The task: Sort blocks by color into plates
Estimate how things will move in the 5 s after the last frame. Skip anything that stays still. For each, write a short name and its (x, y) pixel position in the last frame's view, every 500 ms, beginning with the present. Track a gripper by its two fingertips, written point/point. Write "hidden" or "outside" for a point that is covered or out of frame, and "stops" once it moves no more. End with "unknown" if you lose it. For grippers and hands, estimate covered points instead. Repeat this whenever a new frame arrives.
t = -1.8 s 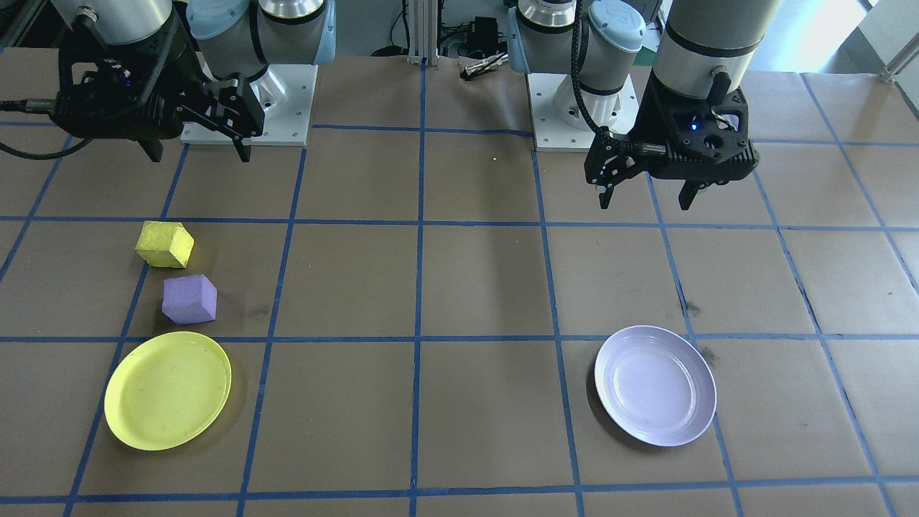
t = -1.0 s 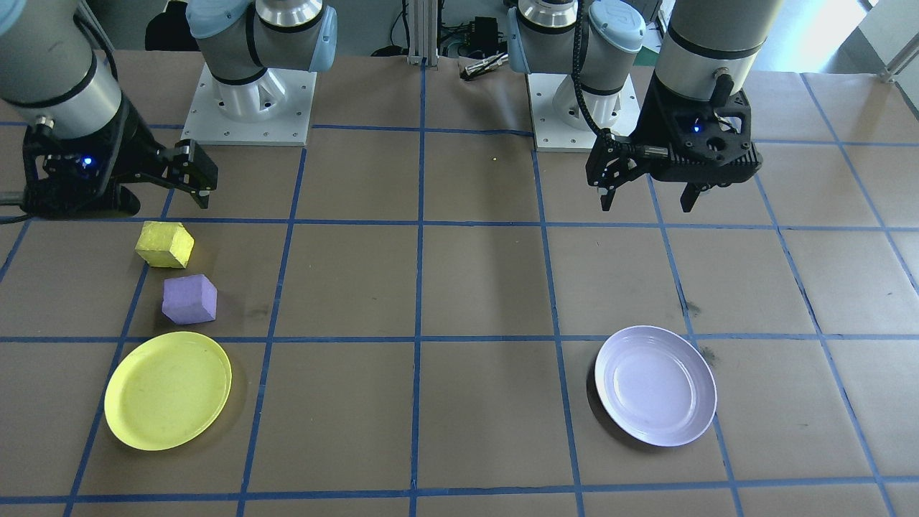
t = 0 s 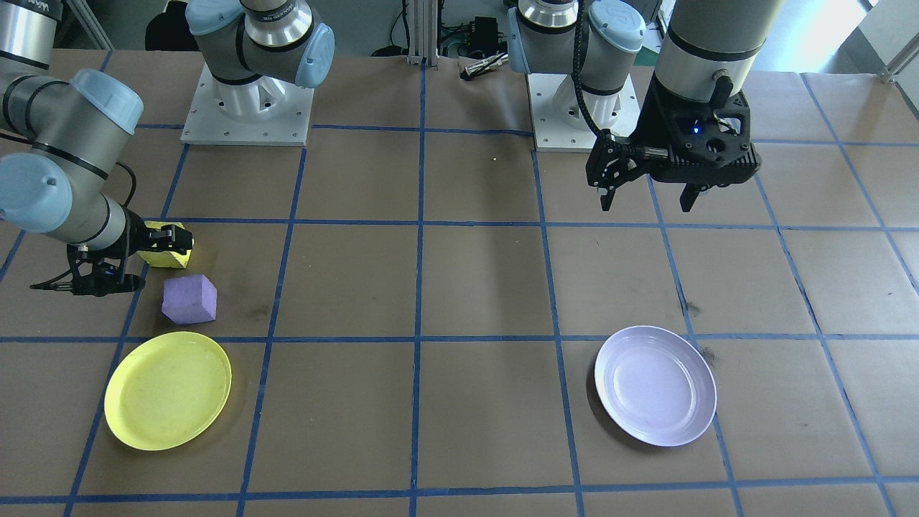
yellow block: (165, 244) (153, 242) (141, 240) (135, 253) (147, 303) (159, 354) (162, 377) (159, 381) stops
purple block: (189, 299) (189, 299) (189, 299) (189, 299) (189, 299) (189, 299) (189, 299) (189, 299) (189, 299) (189, 299) (231, 290)
left gripper: (155, 250)/(189, 240) (142, 247)/(177, 236) (130, 244)/(164, 232) (124, 256)/(159, 243) (137, 306)/(172, 289) (150, 356)/(184, 336) (159, 360)/(197, 340) (167, 331)/(209, 314) (174, 302)/(221, 288) (175, 299)/(218, 285) (217, 290)/(257, 279)

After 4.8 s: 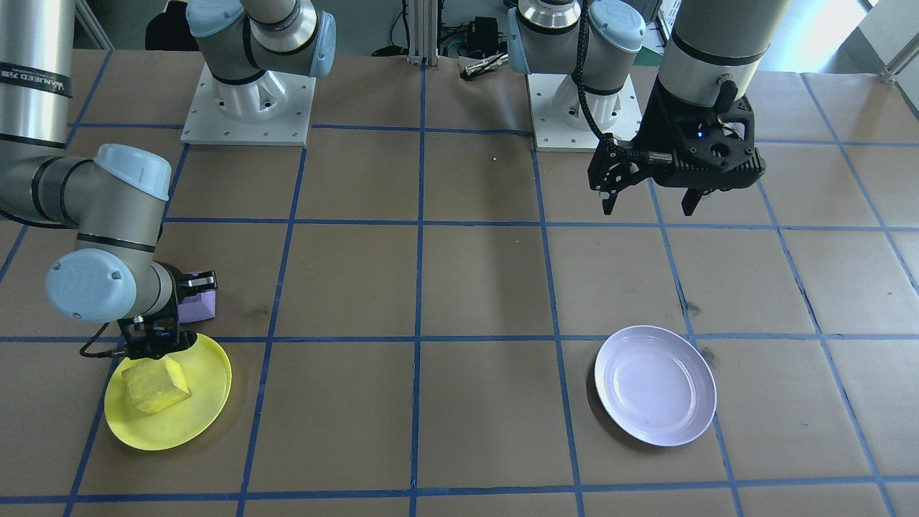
purple block: (189, 299) (294, 276) (399, 254) (474, 242) (475, 252) stops
left gripper: (175, 299)/(215, 286) (279, 278)/(319, 269) (382, 256)/(422, 253) (455, 244)/(496, 244) (455, 254)/(498, 254) (418, 253)/(467, 253) (351, 244)/(412, 244) (285, 235)/(357, 235) (235, 173)/(312, 178) (195, 112)/(276, 122) (196, 111)/(276, 121)
right gripper: (607, 214)/(688, 215) (605, 213)/(685, 214) (603, 212)/(682, 213) (602, 211)/(681, 212) (602, 210)/(681, 211) (589, 214)/(666, 215) (566, 221)/(641, 223) (543, 229)/(615, 230) (495, 243)/(559, 244) (450, 258)/(506, 258) (450, 261)/(502, 261)

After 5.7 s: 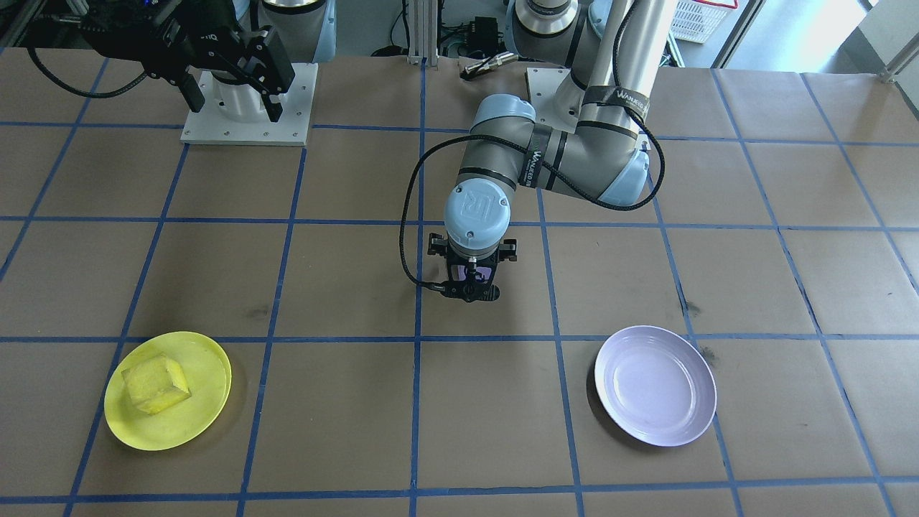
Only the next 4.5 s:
purple block: (474, 263) (475, 260) (512, 279) (581, 319) (651, 359) (674, 385) (666, 396) stops
right gripper: (451, 266)/(495, 266) (454, 262)/(496, 262) (491, 277)/(533, 281) (560, 310)/(602, 321) (629, 343)/(671, 362) (652, 364)/(697, 387) (658, 362)/(717, 384) (661, 323)/(741, 334) (632, 269)/(718, 270) (593, 224)/(678, 221)

